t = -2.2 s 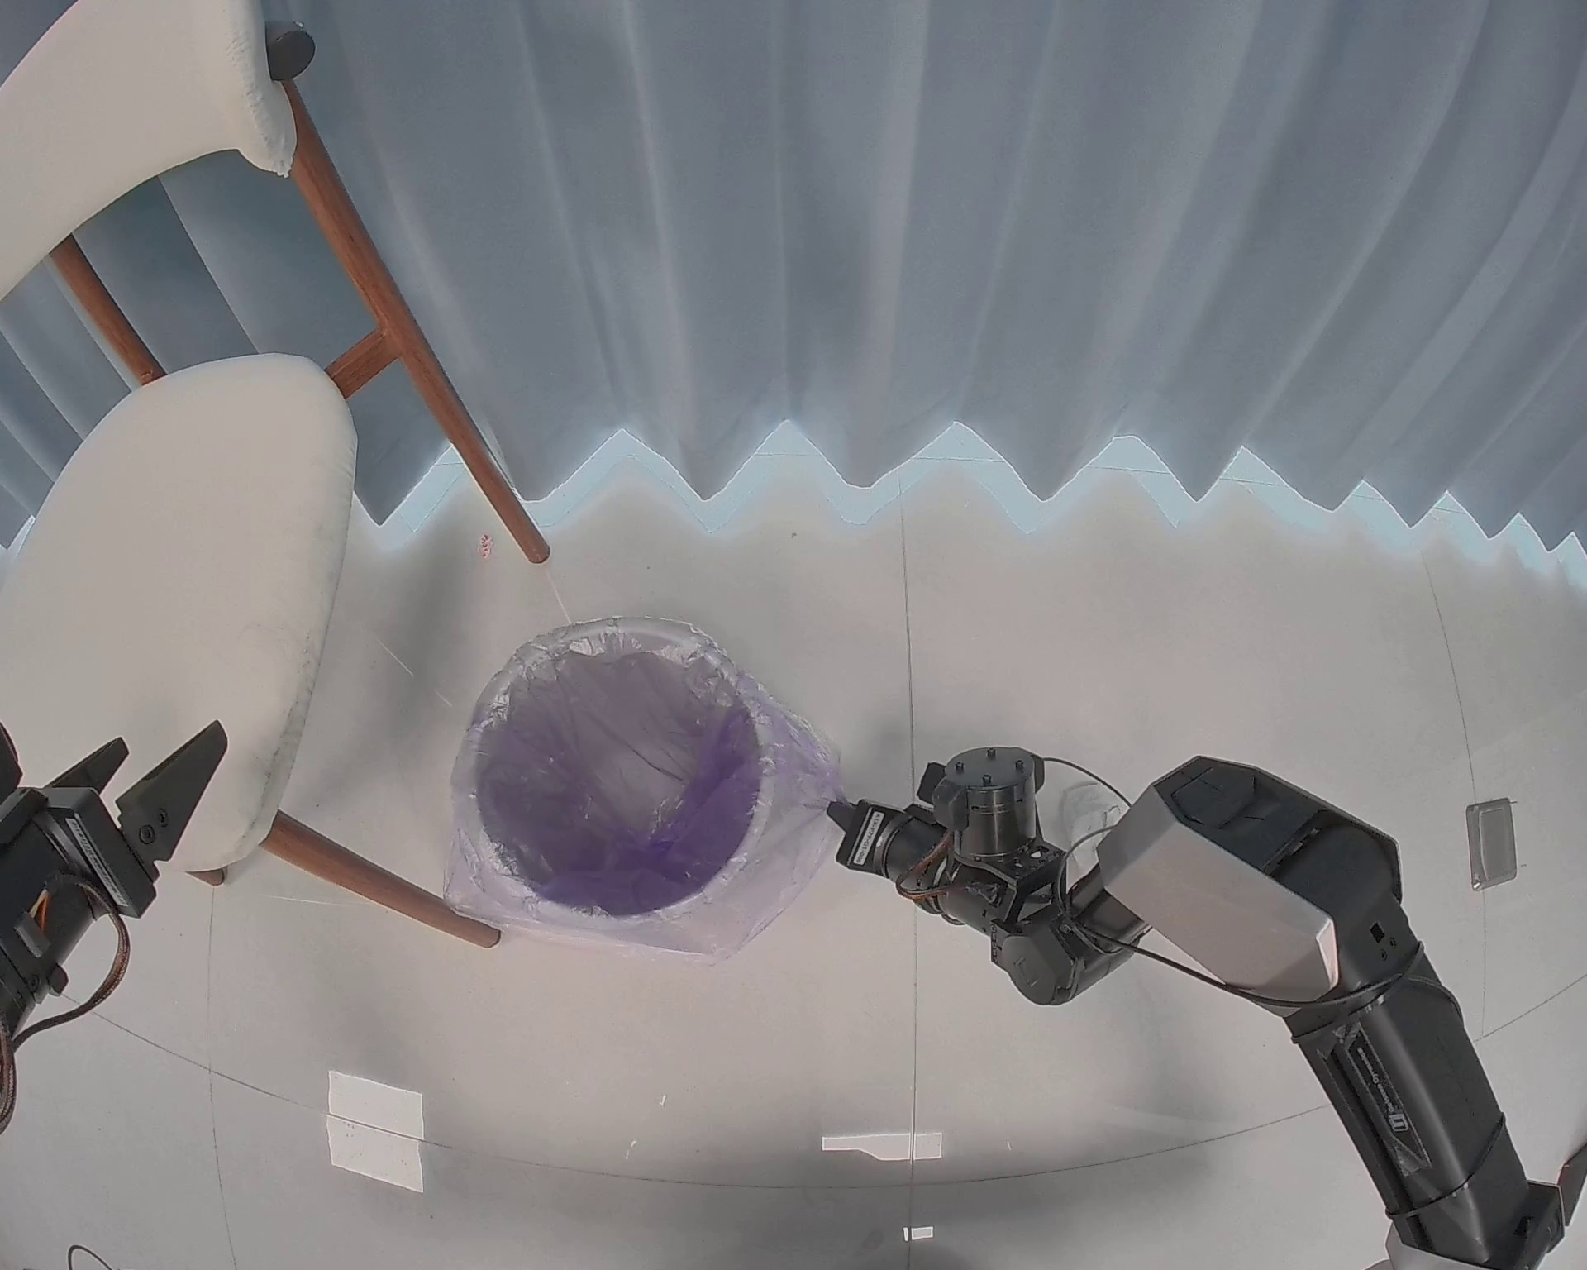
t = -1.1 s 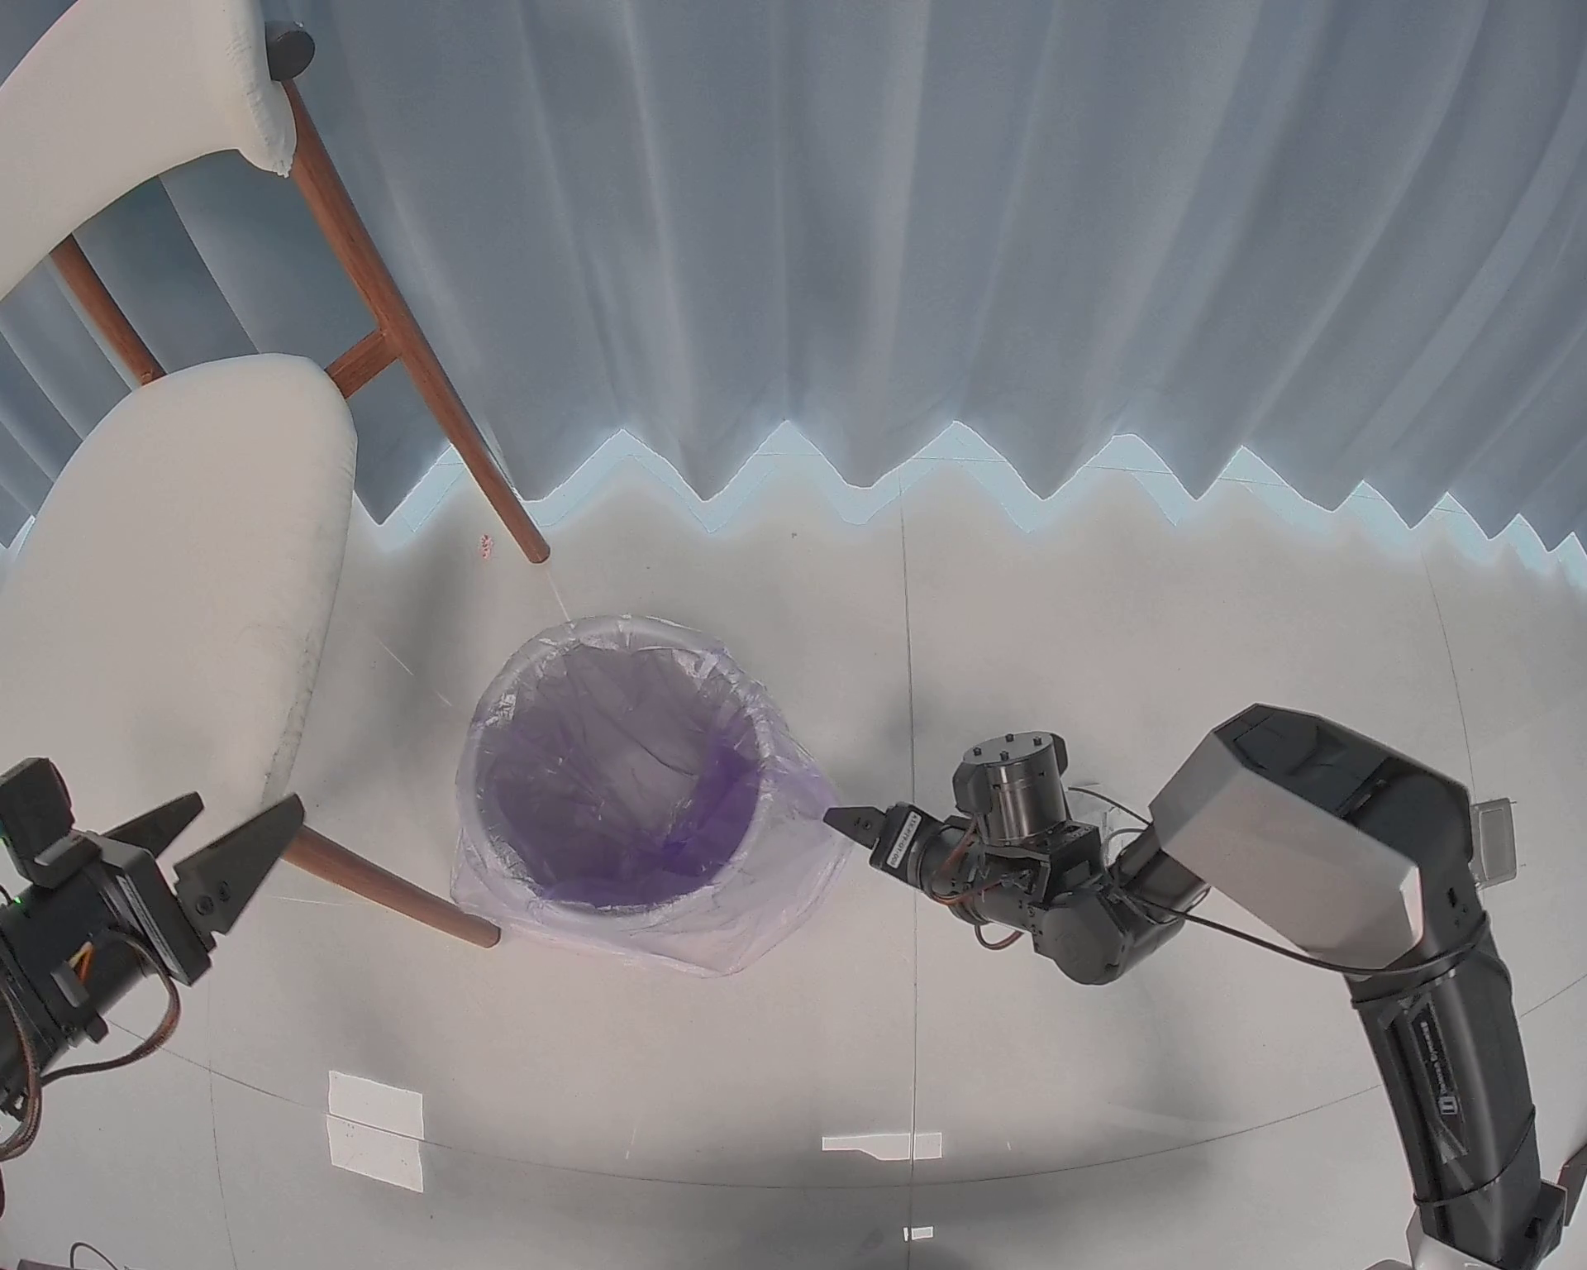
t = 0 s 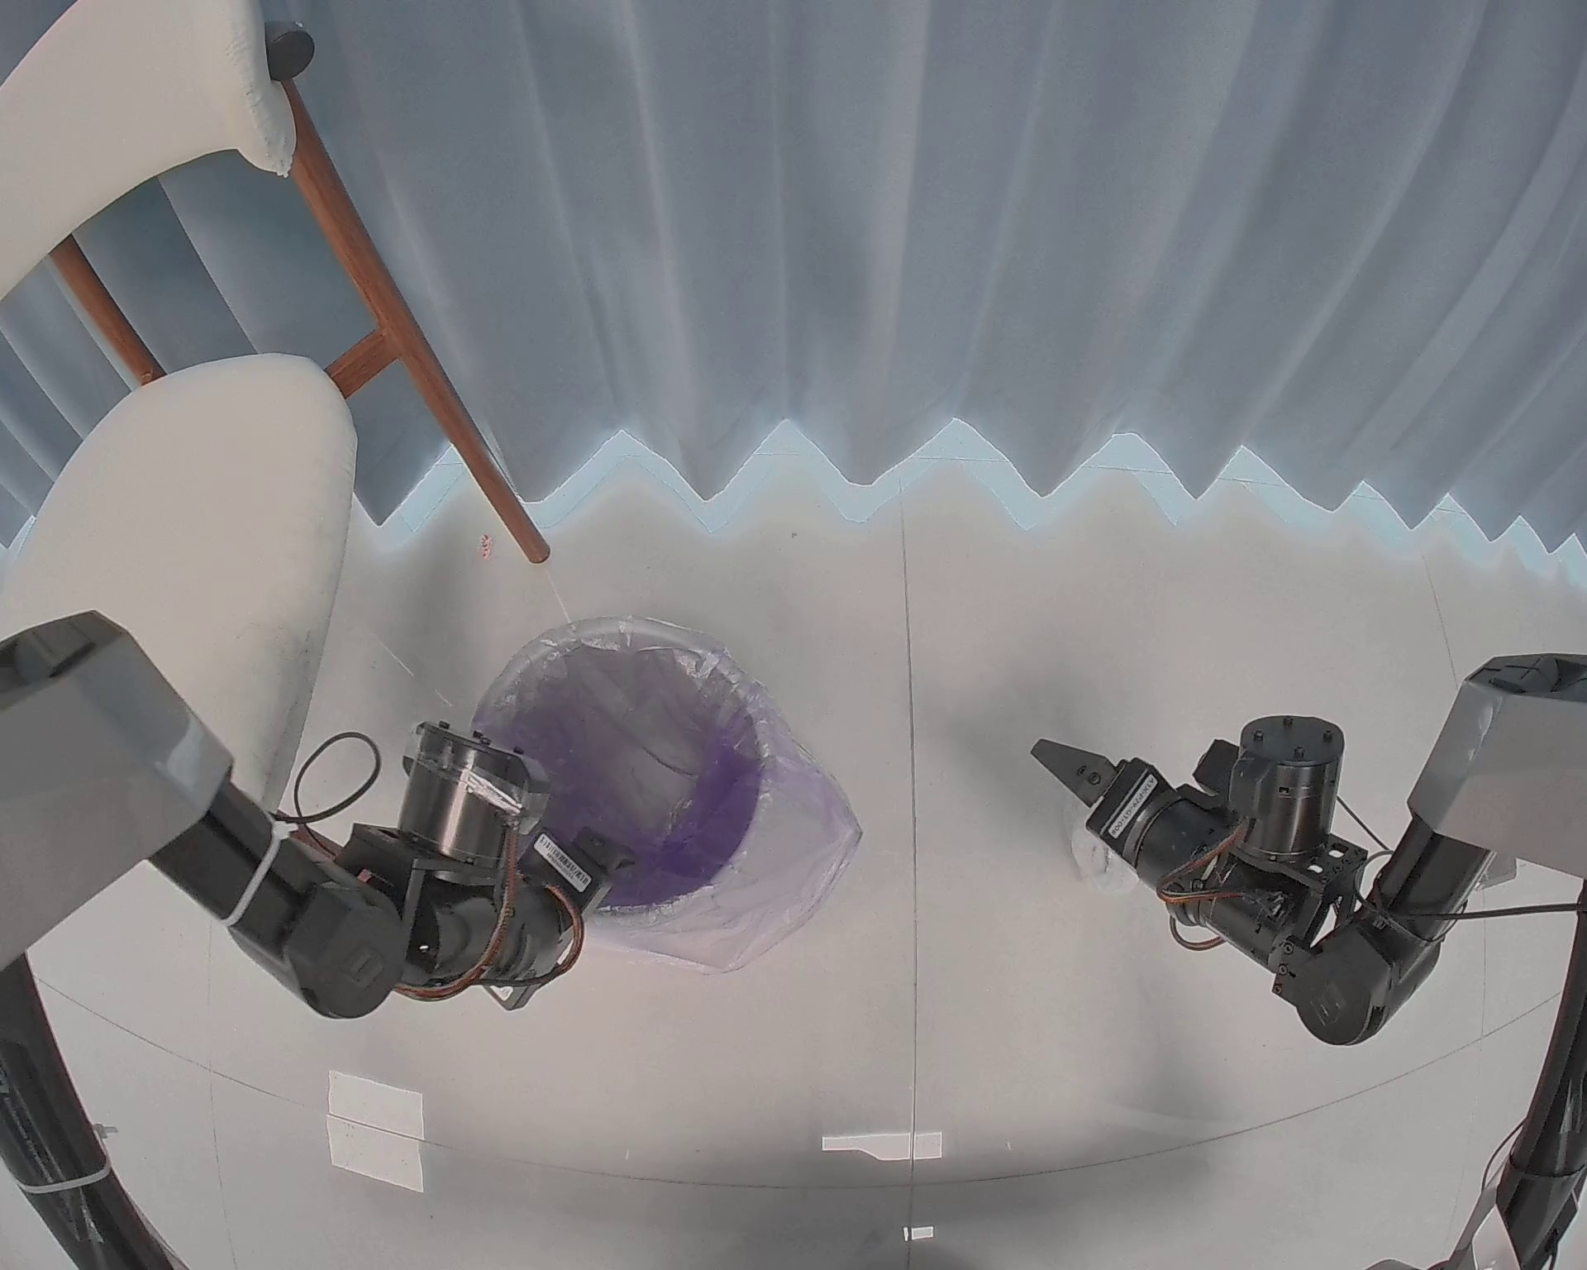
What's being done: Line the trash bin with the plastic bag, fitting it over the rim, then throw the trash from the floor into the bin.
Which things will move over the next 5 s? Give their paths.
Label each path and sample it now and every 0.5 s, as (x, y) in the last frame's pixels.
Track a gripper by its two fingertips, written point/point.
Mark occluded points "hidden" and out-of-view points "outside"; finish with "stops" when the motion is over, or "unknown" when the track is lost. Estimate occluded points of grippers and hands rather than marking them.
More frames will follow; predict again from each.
round trash bin: (618, 771) (618, 771) (699, 804) (759, 827) (742, 802) (745, 755) (749, 707) (751, 670) stops
purple plastic bag: (640, 794) (640, 794) (709, 821) (760, 840) (747, 819) (748, 775) (750, 730) (751, 695) stops
crumpled white paper: (1106, 838) (1106, 838) (1106, 838) (1106, 838) (1106, 831) (1104, 796) (1102, 760) (1101, 732) stops
robot's left gripper: (561, 965)/(634, 865) (600, 931)/(627, 892) (599, 903)/(613, 897) (621, 810)/(638, 811) (570, 758)/(687, 759) (488, 880)/(607, 893) (432, 877)/(534, 872) (307, 850)/(391, 804) (246, 820)/(312, 754) stops
robot's right gripper: (1042, 755)/(1110, 818) (1065, 753)/(1130, 817) (1094, 767)/(1157, 831) (1112, 791)/(1173, 853) (1114, 806)/(1176, 866) (1093, 840)/(1162, 892) (997, 865)/(1077, 885) (901, 838)/(982, 843) (869, 788)/(949, 796) (892, 771)/(919, 775) (942, 771)/(947, 772)

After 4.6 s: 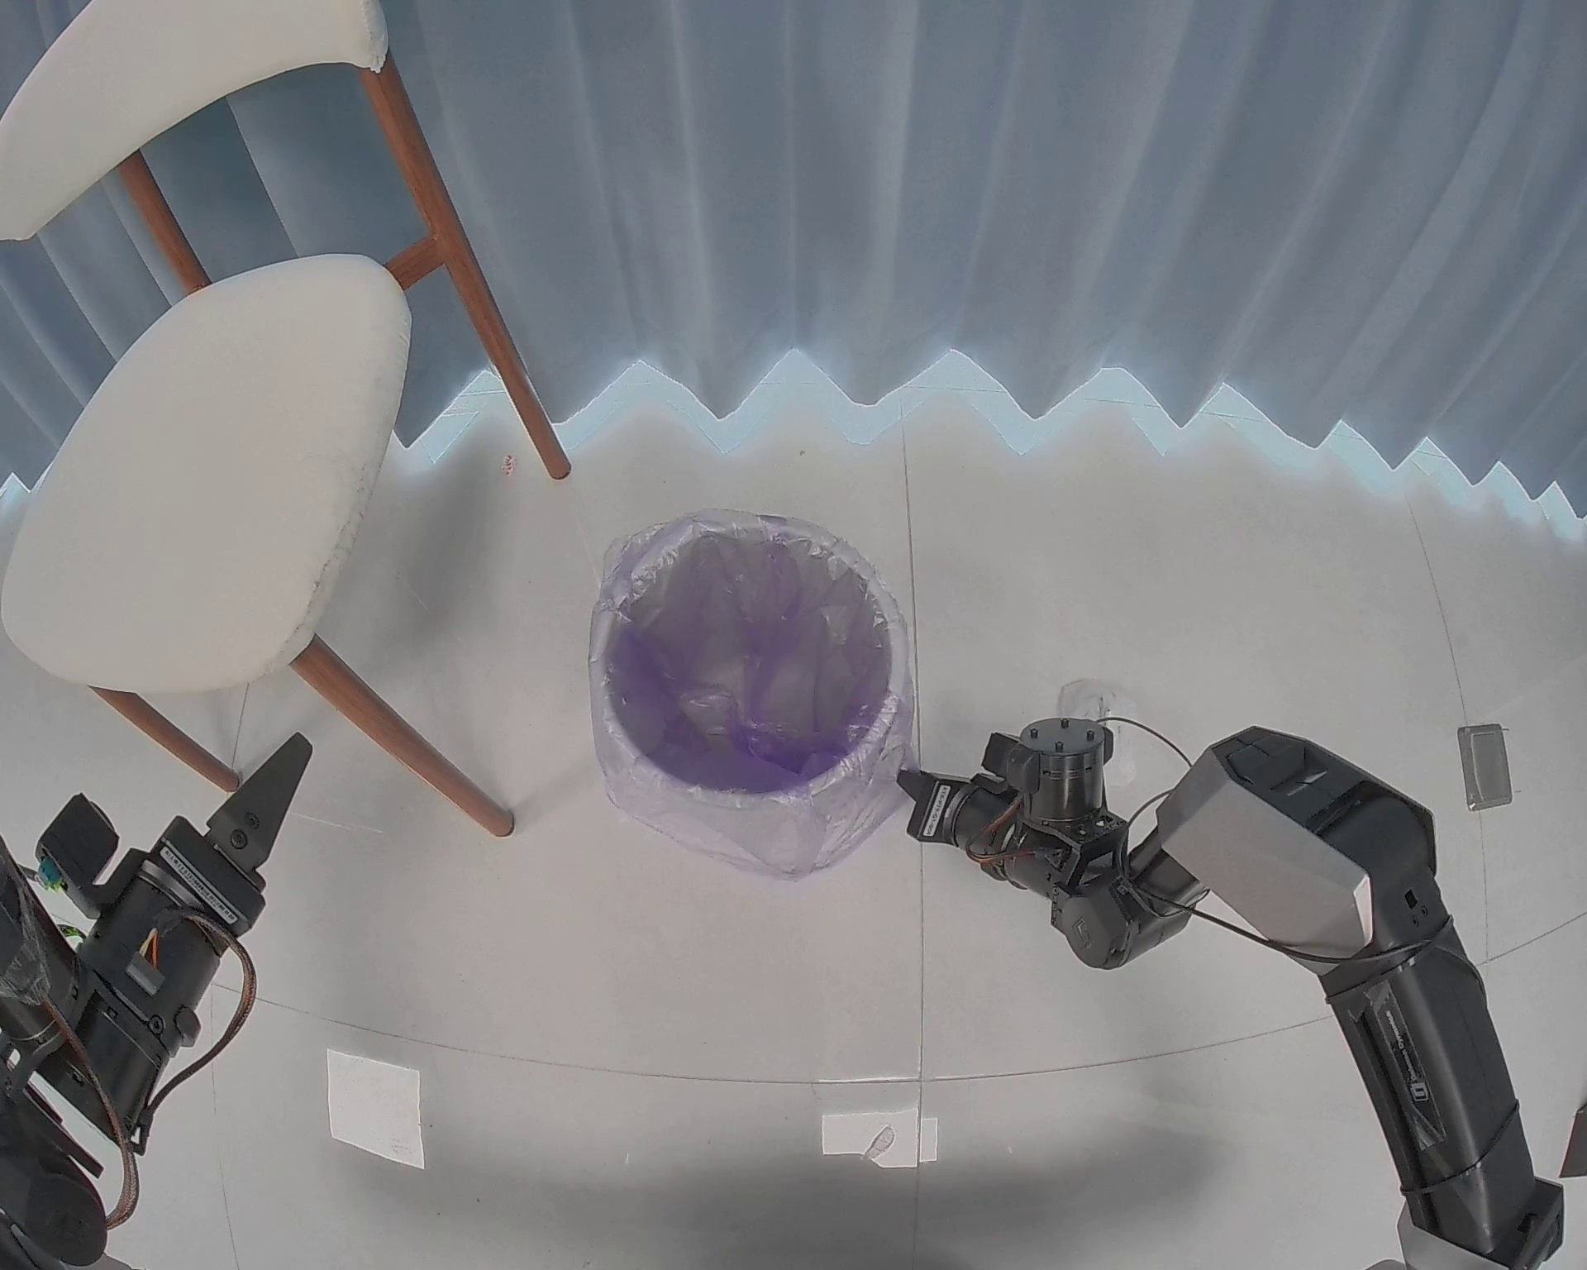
round trash bin: (751, 670) (751, 670) (751, 670) (751, 670) (751, 731) (751, 787) (750, 800) (749, 805) (750, 796) stops
purple plastic bag: (751, 687) (754, 684) (756, 682) (756, 682) (756, 738) (756, 789) (755, 801) (754, 805) (755, 797) stops
crumpled white paper: (1101, 732) (1101, 732) (1101, 732) (1101, 732) (1105, 775) (1109, 815) (1112, 825) (1123, 832) (1147, 836) (1171, 839) (1210, 868)
robot's left gripper: (239, 818)/(304, 750) (237, 823)/(303, 754) (234, 820)/(298, 750) (233, 813)/(295, 745) (246, 853)/(314, 812) (226, 844)/(298, 809) (214, 842)/(285, 805) (213, 844)/(285, 806) (211, 847)/(283, 808) (186, 842)/(256, 797) (172, 834)/(245, 794)
robot's right gripper: (906, 779)/(914, 780) (945, 777)/(950, 778) (920, 790)/(997, 821) (1058, 823)/(1141, 861) (1200, 813)/(1283, 823) (1173, 797)/(1254, 796) (1117, 798)/(1195, 796) (1085, 816)/(1163, 813) (1119, 826)/(1126, 826) (1158, 817)/(1166, 817) (1219, 870)/(1227, 870)

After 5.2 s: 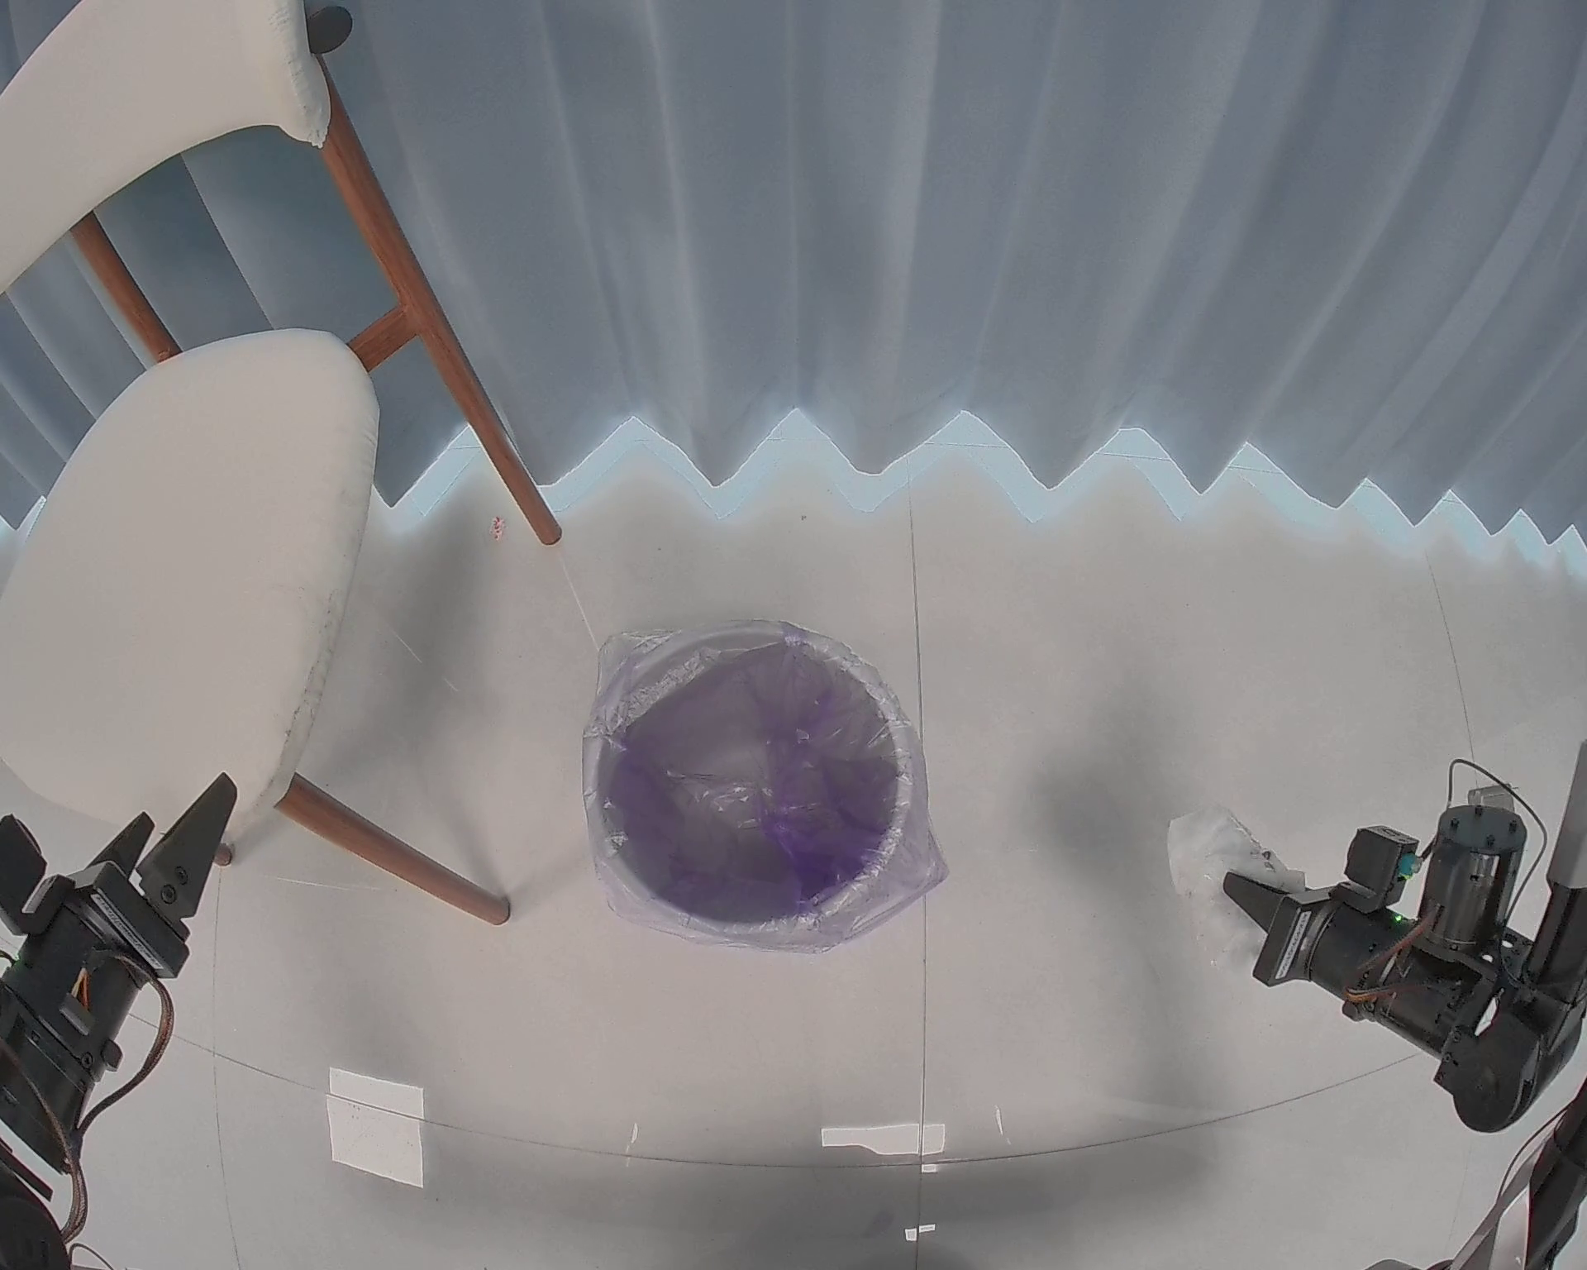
crumpled white paper: (1230, 886) (1129, 797) (1021, 695) (918, 685) (831, 711) (778, 743) (772, 777) (766, 804) stops
robot's left gripper: (148, 820)/(226, 787) (62, 850)/(138, 830) (89, 985)/(182, 1039) (96, 1049)/(207, 1127) (70, 1065)/(179, 1110) (79, 1071)/(193, 1130) stops
robot's right gripper: (1232, 887)/(1240, 886) (1127, 789)/(1136, 785) (1020, 676)/(1029, 673) (930, 677)/(941, 673) (821, 708)/(831, 704) (776, 743)/(786, 740) (754, 765)/(798, 755) (802, 649)/(915, 648) (1279, 547)/(1364, 581) (1507, 732)/(1577, 744) (1515, 966)/outside

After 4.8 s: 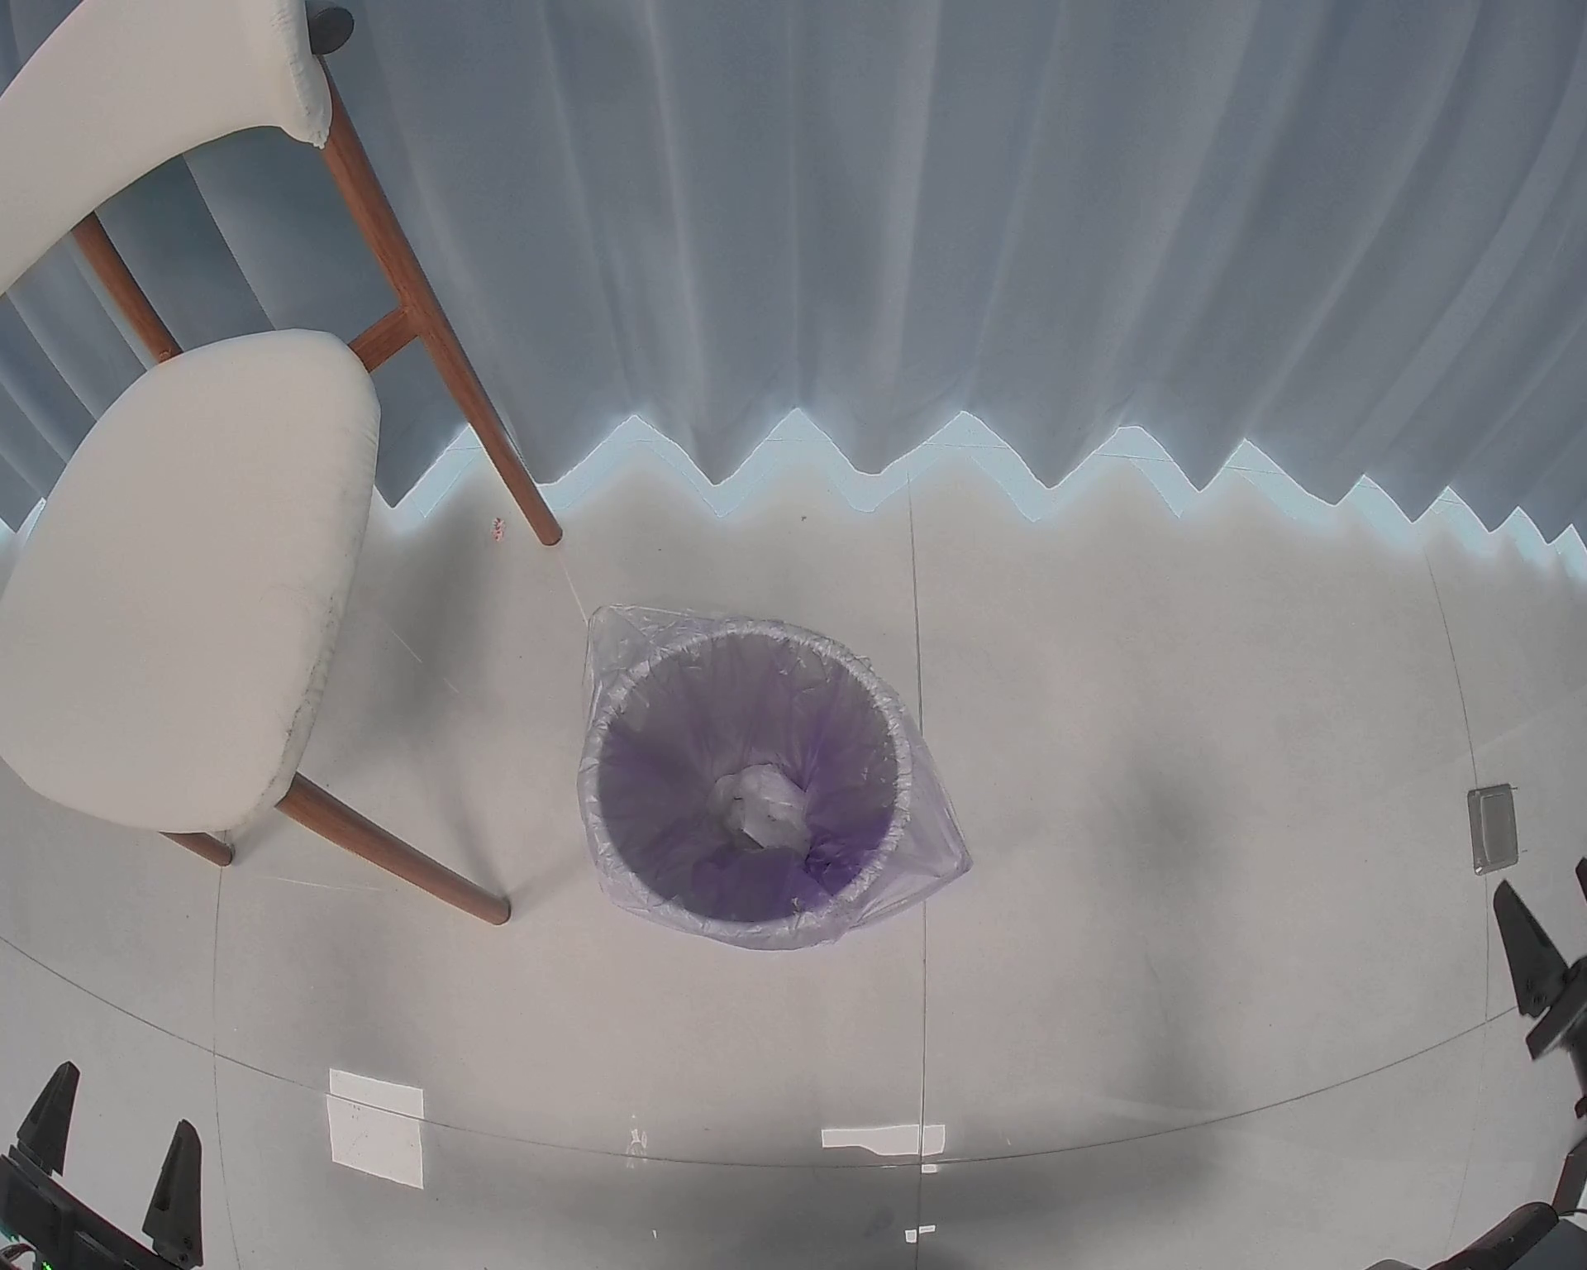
round trash bin: (751, 784) (751, 784) (751, 784) (777, 781) (872, 777) (987, 782) (1036, 834) (1023, 864) (976, 865) (945, 867) (882, 873)
purple plastic bag: (756, 781) (756, 781) (756, 781) (783, 778) (877, 775) (985, 780) (1029, 830) (1016, 859) (970, 860) (940, 864) (883, 870)
crumpled white paper: (766, 804) (766, 804) (766, 804) (786, 802) (862, 801) (954, 807) (989, 852) (977, 879) (940, 880) (915, 882) (864, 885)
robot's right gripper: (1505, 892)/(1580, 874) (1506, 1039)/outside (1501, 1056)/(1584, 998) stops

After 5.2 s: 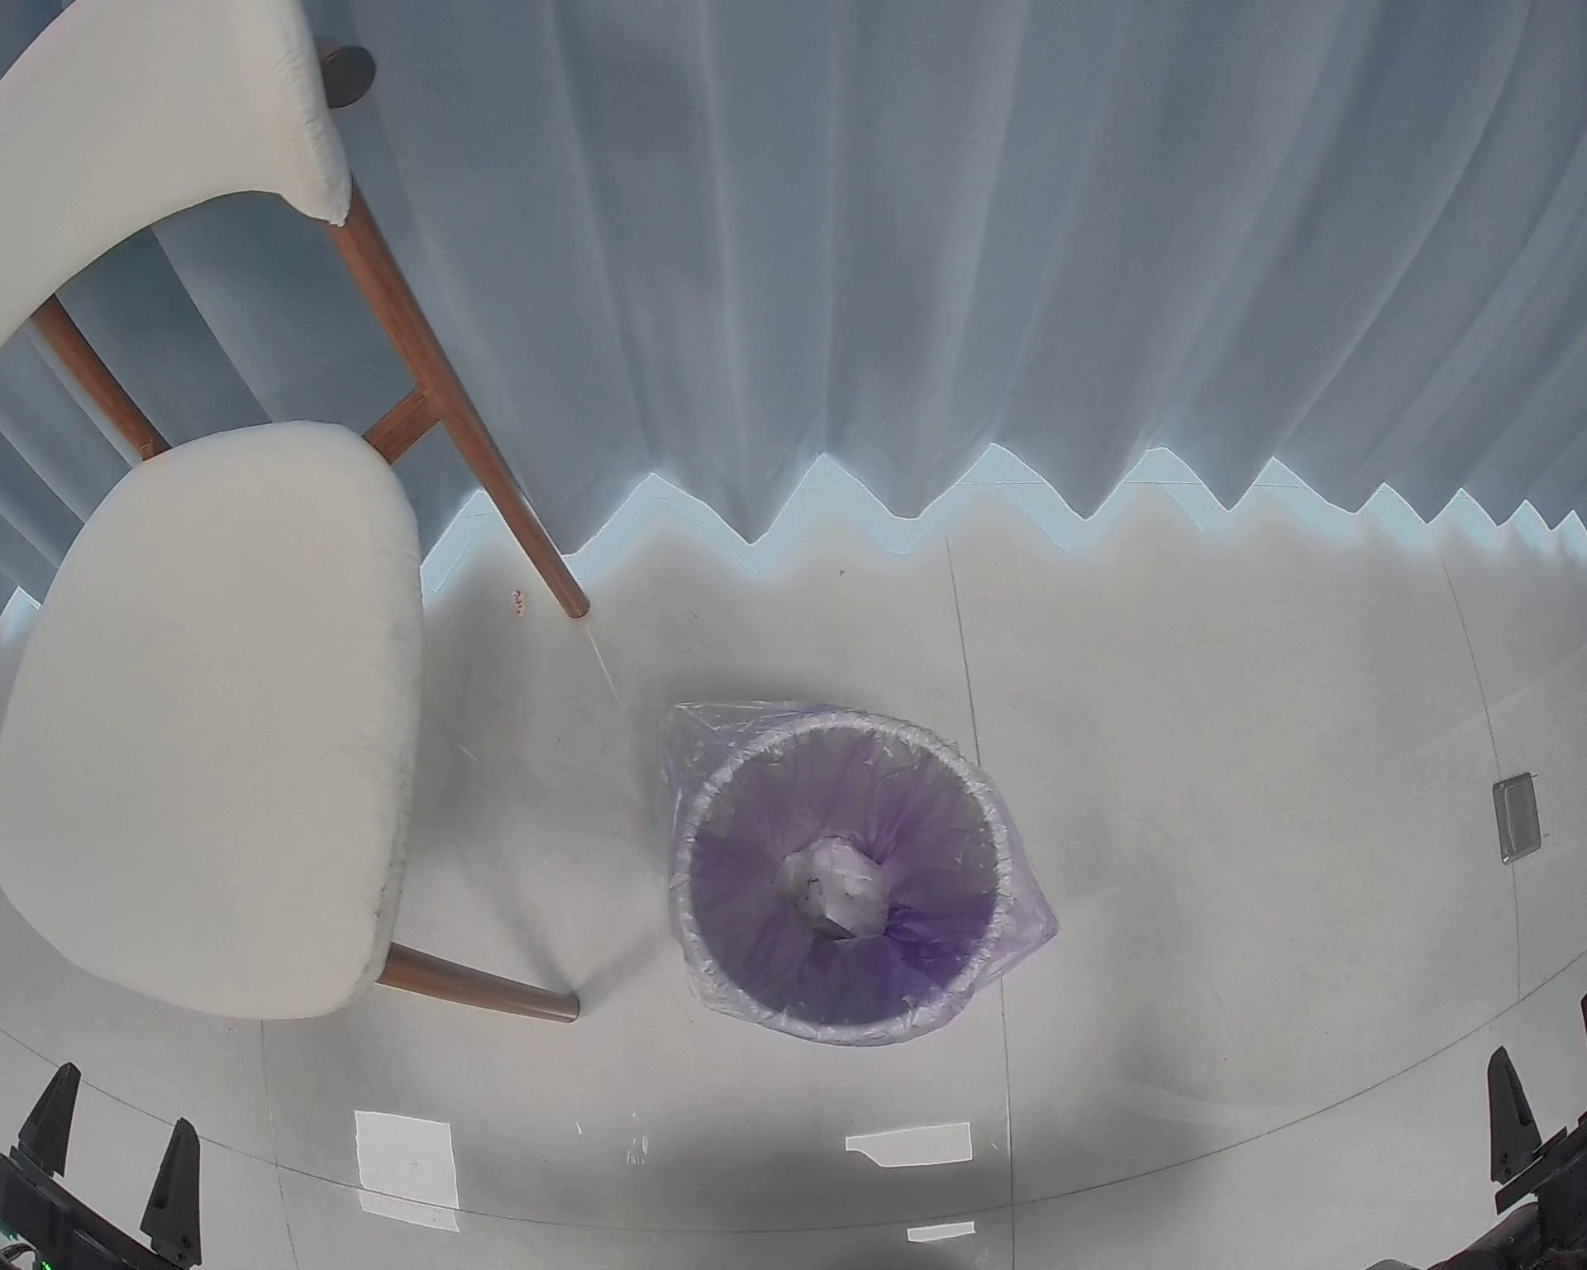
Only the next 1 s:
round trash bin: (846, 876) (808, 883) (806, 802)
purple plastic bag: (850, 873) (813, 881) (811, 802)
crumpled white paper: (836, 886) (808, 891) (808, 824)

